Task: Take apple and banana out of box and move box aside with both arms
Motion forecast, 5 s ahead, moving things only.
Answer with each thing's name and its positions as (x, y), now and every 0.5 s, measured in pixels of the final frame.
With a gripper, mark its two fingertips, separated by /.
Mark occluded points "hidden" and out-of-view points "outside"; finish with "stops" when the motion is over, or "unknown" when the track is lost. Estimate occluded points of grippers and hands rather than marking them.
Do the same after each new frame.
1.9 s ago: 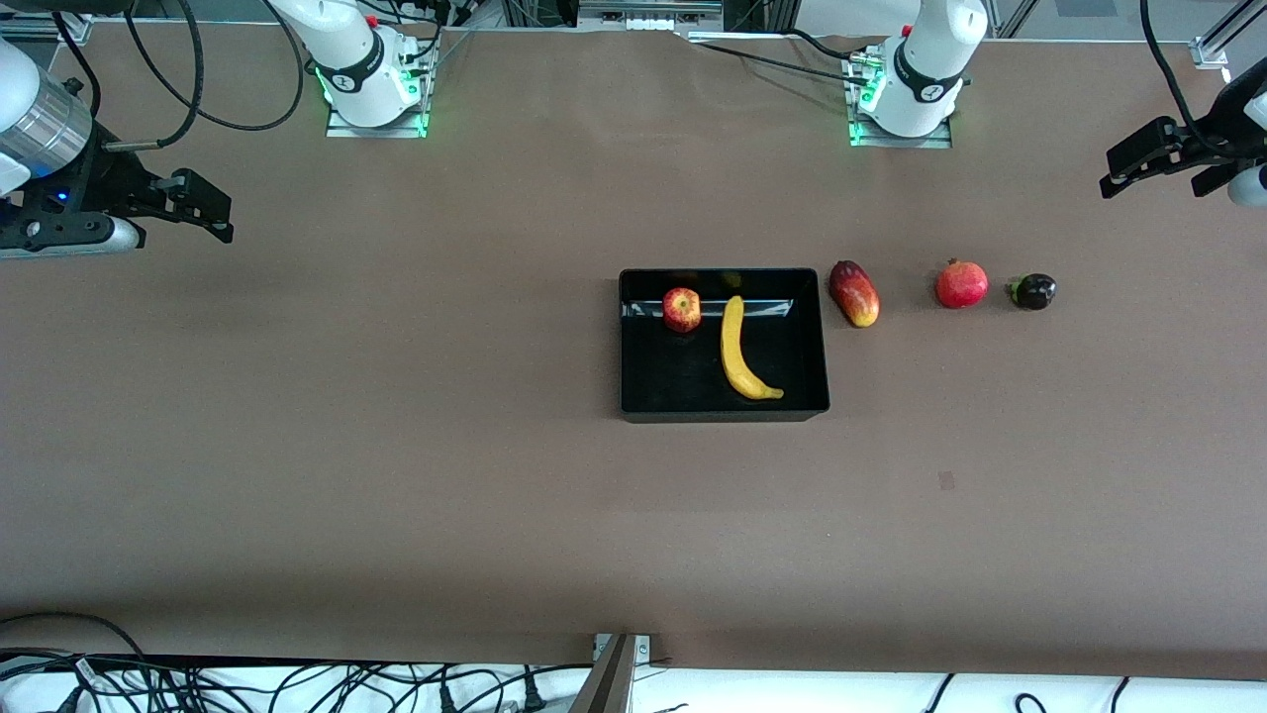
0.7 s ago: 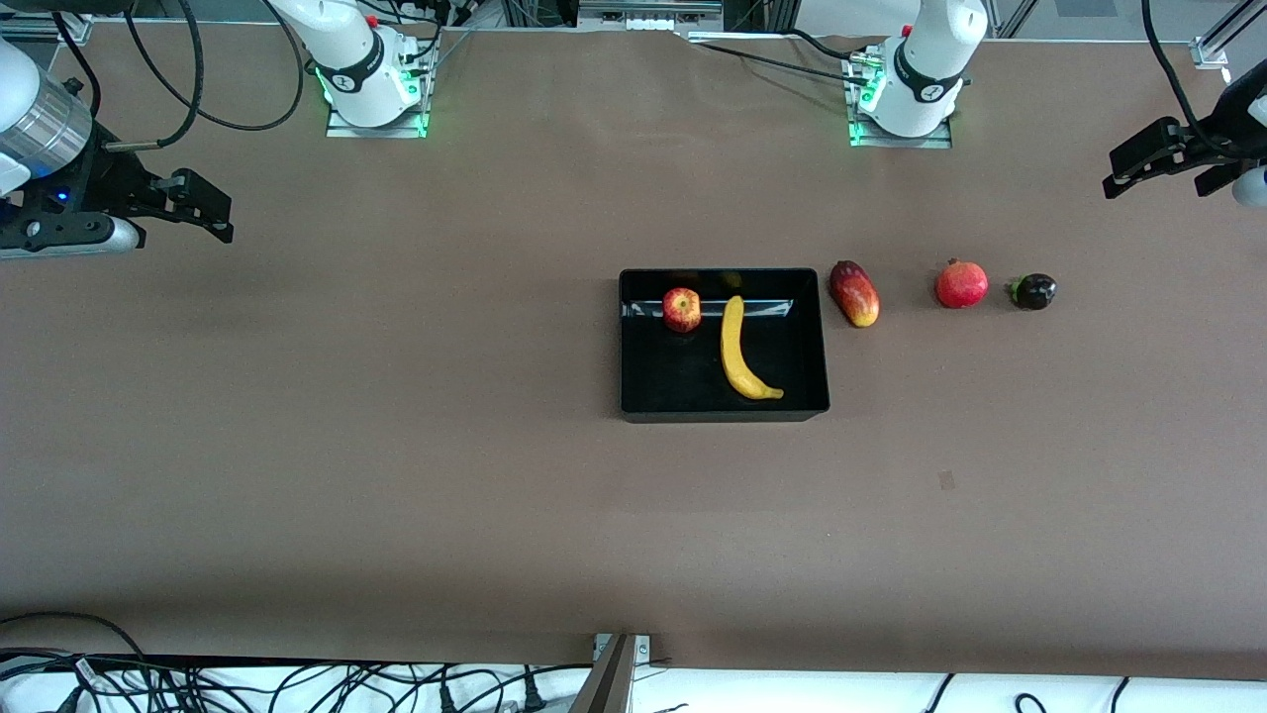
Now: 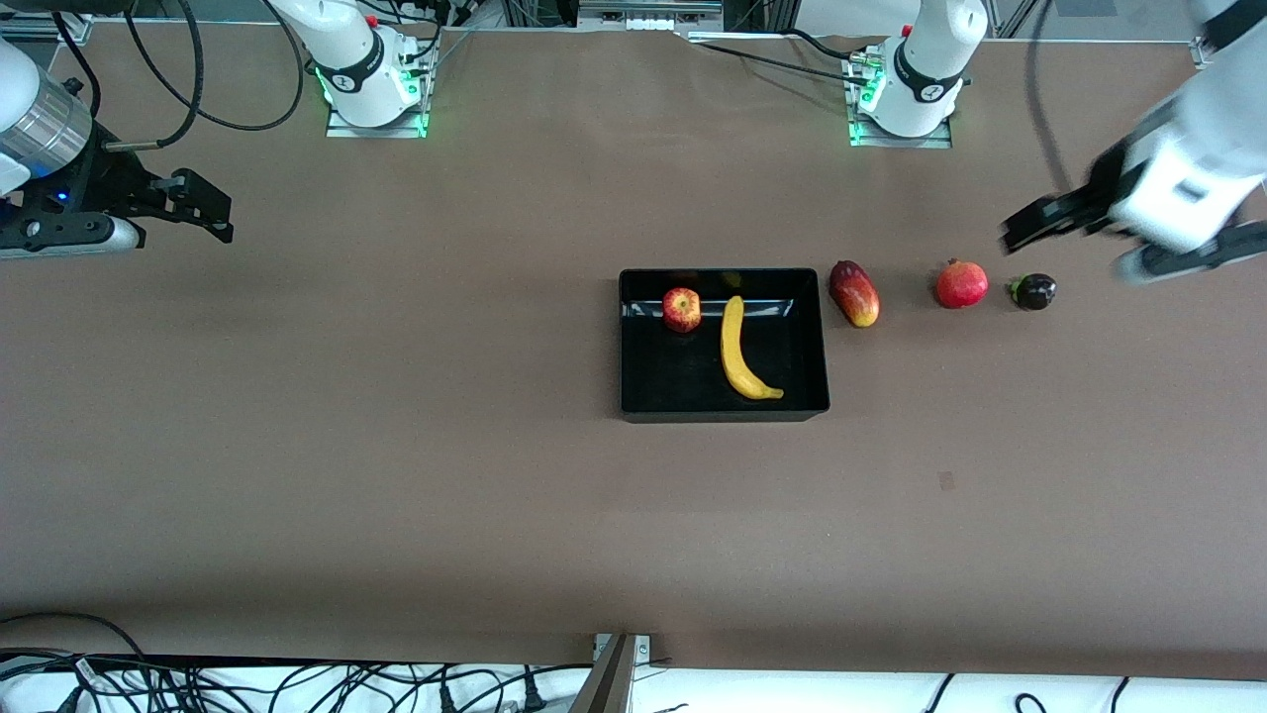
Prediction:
red-yellow apple: (681, 309) (681, 309) hidden hidden hidden hidden hidden (977, 376) (986, 445) (988, 465) (988, 465)
robot's left gripper: (1007, 247)/(1079, 229) (795, 367)/(840, 328) (707, 361)/(744, 323) (652, 327)/(694, 298) (652, 323)/(694, 298) (664, 328)/(694, 311) (771, 334)/(808, 317) (965, 389)/(1007, 383) (979, 460)/(1017, 461) (957, 472)/(1004, 471) (900, 445)/(958, 433)

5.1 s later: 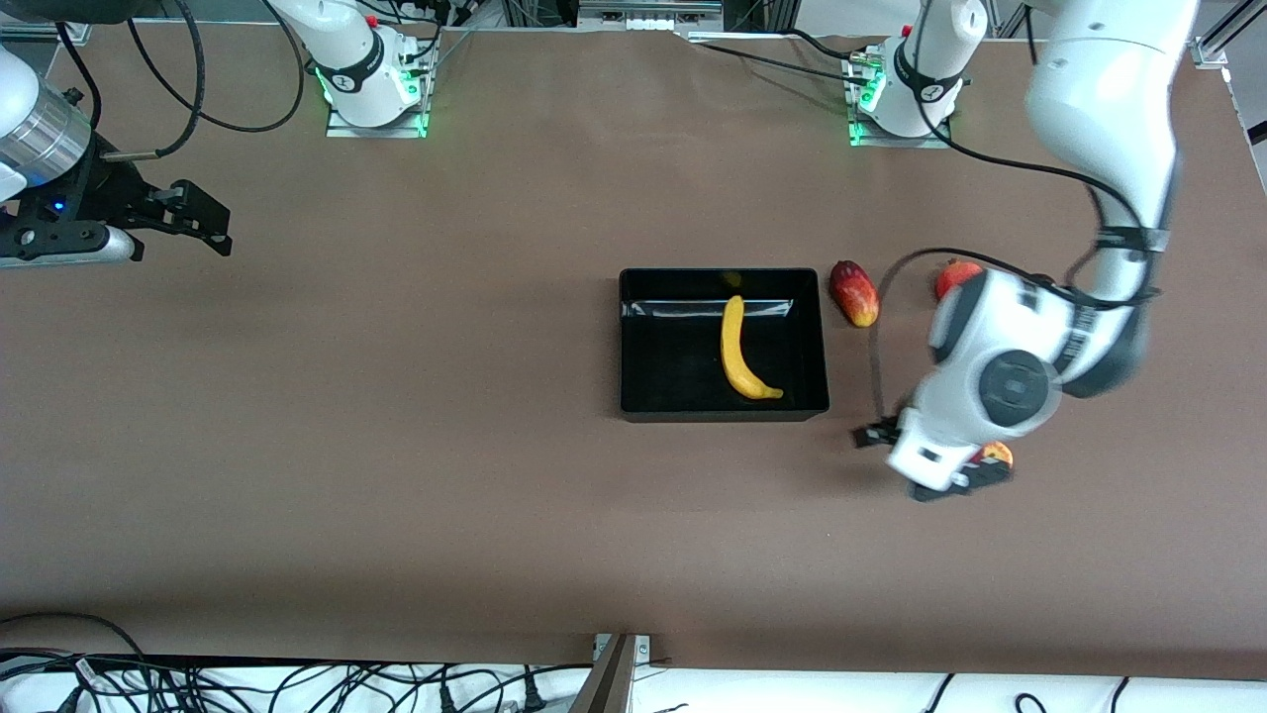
yellow banana: (740, 355) (740, 355) (740, 355) (785, 345) (859, 330) (933, 315) (987, 344) (1031, 401) (1074, 457) (1083, 469) (1083, 469)
robot's left gripper: (871, 439)/(928, 423) (743, 393)/(792, 365) (714, 372)/(759, 347) (713, 363)/(756, 341) (730, 350)/(746, 342) (856, 313)/(878, 306) (1082, 363)/(1105, 365) (1104, 440)/(1126, 443) (1069, 460)/(1089, 463) (1066, 448)/(1119, 456) (1141, 337)/(1218, 347)
robot's right gripper: (144, 254)/(224, 249) (145, 254)/(225, 250) (145, 254)/(225, 250) (145, 255)/(225, 250) (145, 255)/(225, 250) (145, 255)/(225, 250) (145, 255)/(225, 250) (146, 260)/(226, 254) (165, 277)/(243, 270) (280, 275)/(350, 256) (483, 322)/(543, 312)

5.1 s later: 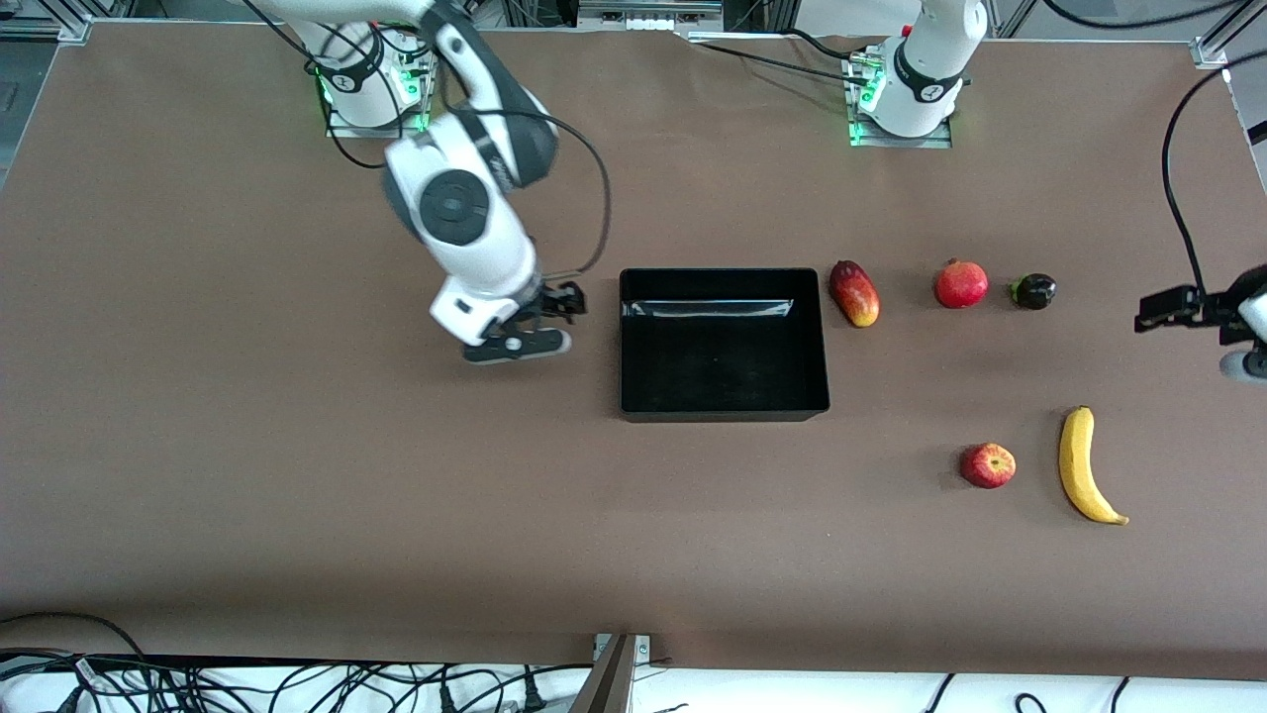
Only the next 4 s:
black box: (725, 345) (725, 345) (682, 345) (564, 346) (446, 348) (371, 347) stops
robot's left gripper: (1141, 324)/(1220, 335) (1133, 212)/(1219, 228) (1087, 159)/(1173, 175) (1091, 163)/(1178, 168) (1105, 147)/(1196, 153) (1109, 159)/(1200, 162) (1127, 172)/(1219, 175) stops
robot's right gripper: (508, 326)/(566, 317) (603, 333)/(647, 330) (620, 339)/(623, 339) (538, 372)/(540, 372) (335, 370)/(338, 369) (267, 347)/(270, 347) (266, 343)/(288, 341) (221, 340)/(281, 333) (161, 272)/(231, 259)

